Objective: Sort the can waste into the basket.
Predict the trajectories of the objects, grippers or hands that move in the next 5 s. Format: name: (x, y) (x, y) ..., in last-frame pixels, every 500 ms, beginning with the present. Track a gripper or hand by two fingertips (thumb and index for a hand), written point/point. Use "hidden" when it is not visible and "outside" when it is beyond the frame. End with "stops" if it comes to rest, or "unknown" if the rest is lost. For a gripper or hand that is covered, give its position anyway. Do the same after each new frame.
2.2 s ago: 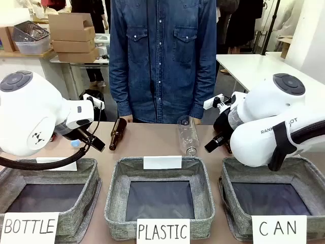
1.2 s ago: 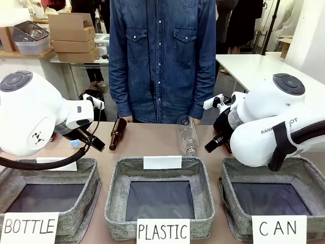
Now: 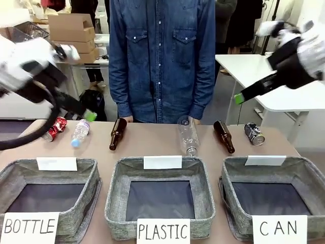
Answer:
small plastic bottle with blue cap: (80, 133) (80, 133) (80, 133) (80, 133) (80, 133) (79, 134) (129, 83) (150, 55) (151, 89) (148, 160) (148, 196)
hand on the left: (132, 125)/(128, 132) (132, 125)/(128, 132) (131, 125)/(127, 132) (111, 119)/(104, 125) (90, 113)/(82, 119) (90, 130)/(77, 133) (131, 75)/(127, 84) (142, 51)/(151, 58) (143, 78)/(146, 92) (151, 141)/(148, 156) (159, 150)/(156, 163)
hand on the right: (191, 126)/(194, 133) (191, 126)/(194, 133) (190, 126)/(193, 133) (190, 126)/(193, 133) (189, 126)/(193, 133) (191, 126)/(194, 133) (191, 126)/(194, 133) (190, 126)/(194, 133) (191, 123)/(195, 129) (193, 120)/(196, 125) (196, 120)/(198, 124)
robot's left gripper: (92, 121)/(76, 112) (4, 77)/(15, 92) (3, 72)/(16, 95) outside outside stops
robot's right gripper: (257, 90)/(237, 99) (291, 107)/(290, 90) outside (323, 108)/outside (312, 112)/(312, 85) (304, 109)/(283, 100) (297, 113)/(275, 105) (276, 125)/(257, 119) (263, 133)/(246, 127) (253, 133)/(247, 131) (251, 136)/(250, 136)

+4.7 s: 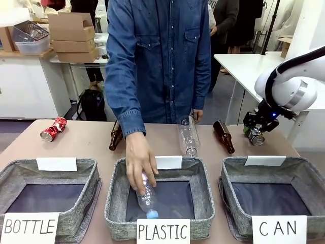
black soda can: (254, 134) (254, 134) (265, 123) (294, 139) (306, 153) (300, 154) (295, 155) (267, 199) stops
large clear plastic bottle: (188, 136) (188, 136) (188, 136) (188, 136) (188, 136) (188, 136) (188, 136) (188, 136) (189, 136) (162, 89) (161, 59)
hand on the left: (156, 173)/(151, 186) (160, 134)/(159, 147) (149, 110)/(147, 120) (133, 119)/(129, 126) (124, 125)/(120, 132) (125, 125)/(121, 132) (135, 124)/(131, 131) stops
hand on the right: (194, 119)/(196, 124) (197, 120)/(199, 125) (199, 124)/(202, 130) (192, 126)/(196, 132) (188, 126)/(192, 133) (190, 127)/(193, 134) (190, 121)/(196, 124) (185, 111)/(202, 125) (178, 123)/(192, 130) (175, 75)/(162, 100) (179, 57)/(154, 72)
robot's right gripper: (256, 135)/(244, 131) (255, 136)/(247, 134) (259, 128)/(251, 125) (304, 143)/(298, 143) (308, 155)/(306, 157) (300, 155)/(308, 164) (289, 149)/(309, 166) (285, 147)/(306, 164) (291, 135)/(302, 139) (294, 112)/(296, 90) (290, 110)/(292, 84)

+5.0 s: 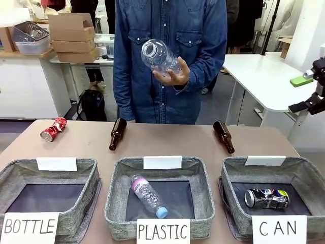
small plastic bottle with blue cap: (149, 196) (149, 196) (149, 196) (146, 197) (142, 198) stops
large clear plastic bottle: (161, 59) (165, 76) (181, 149) (178, 188) (170, 194) stops
hand on the left: (135, 124)/(131, 131) (133, 124)/(129, 131) (130, 124)/(126, 131) (127, 124)/(123, 131) (124, 124)/(120, 132) (123, 125)/(119, 132) (122, 125)/(118, 132) (122, 125)/(118, 132) (123, 125)/(119, 132) (130, 125)/(126, 132) (135, 124)/(130, 132)
hand on the right: (179, 57)/(154, 72) (178, 71)/(159, 87) (177, 129)/(187, 148) (162, 169)/(190, 184) (158, 147)/(178, 161) (178, 125)/(186, 135) (188, 125)/(192, 132) (187, 125)/(191, 132) (188, 125)/(192, 132) (188, 116)/(186, 120) (213, 131)/(230, 132)
robot's left gripper: outside outside outside (20, 87)/(21, 103) (41, 122)/(26, 119) (43, 118)/(26, 112) (57, 130)/(43, 124) (58, 132)/(45, 127) (58, 135)/(48, 131) (55, 136)/(50, 134) (54, 135)/(51, 134)

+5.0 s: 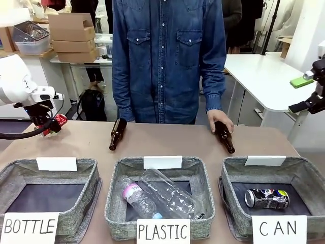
crushed red can: (52, 125) (49, 111) (9, 103) (19, 110) (47, 96) (34, 92) hidden hidden hidden (27, 97) (153, 114)
brown glass bottle: (224, 136) (196, 114) (168, 49) (165, 50) (146, 58) (105, 101) (50, 181) (49, 189) (49, 196) stops
hand on the left: (135, 124)/(130, 132) (135, 124)/(130, 132) (135, 121)/(131, 129) (153, 52)/(154, 73) (155, 58)/(148, 69) (116, 103)/(99, 115) (68, 166)/(44, 176) (96, 124)/(80, 132) (119, 97)/(112, 103) (126, 121)/(120, 128) outside
hand on the right: (213, 131)/(230, 132) (189, 104)/(203, 115) (177, 52)/(158, 57) (173, 52)/(155, 59) (177, 93)/(169, 102) (193, 122)/(196, 126) (194, 122)/(197, 126) (193, 124)/(196, 129) (191, 126)/(195, 132) stops
robot's left gripper: (54, 135)/(51, 134) (53, 122)/(51, 120) (20, 125)/(20, 121) (25, 128)/(25, 124) (58, 116)/(59, 112) (23, 111)/(24, 106) outside outside outside (27, 121)/(29, 116) (164, 130)/(166, 125)
robot's right gripper: (290, 110)/(292, 85) (290, 110)/(292, 84) (291, 109)/(292, 84) (291, 109)/(292, 84) (291, 109)/(292, 84) (291, 109)/(292, 84) (291, 109)/(292, 84) (291, 109)/(292, 84) (291, 109)/(292, 84) (291, 109)/(292, 84) outside

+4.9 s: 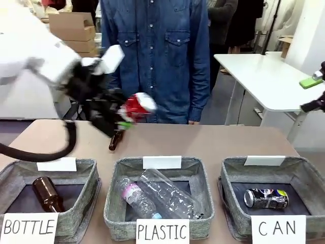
crushed red can: (132, 111) (237, 125) (254, 138) (269, 152) (271, 166) (260, 188) (256, 197) stops
black soda can: (267, 199) (267, 199) (267, 199) (267, 199) (269, 199) (281, 201) (285, 202) stops
brown glass bottle: (118, 134) (118, 134) (119, 134) (126, 121) (152, 68) (146, 64) (99, 107) (43, 171) (24, 197) stops
hand on the left: outside outside outside (132, 117)/(125, 121) (145, 62)/(164, 70) (138, 61)/(159, 68) (100, 100)/(99, 112) (51, 158)/(33, 176) (31, 186)/(13, 206) (53, 174)/(38, 190) (92, 146)/(83, 157)
robot's left gripper: (136, 131)/(139, 126) (242, 143)/(241, 139) (267, 159)/(264, 155) (277, 170)/(268, 157) (281, 169)/(272, 155) (285, 167)/(272, 148) (283, 163)/(270, 142) (265, 152)/(255, 131) (277, 157)/(265, 135) (261, 142)/(250, 122) (243, 139)/(234, 119)
robot's right gripper: (306, 110)/(305, 87) outside outside stops

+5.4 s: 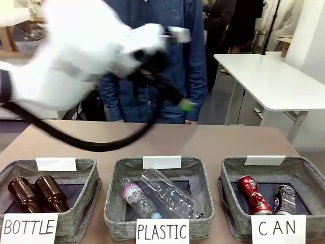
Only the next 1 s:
robot's left gripper: (198, 111)/(186, 97) (85, 101)/(78, 110) (30, 58)/(36, 84)
robot's right gripper: outside (303, 113)/(292, 105) (253, 96)/(249, 63)

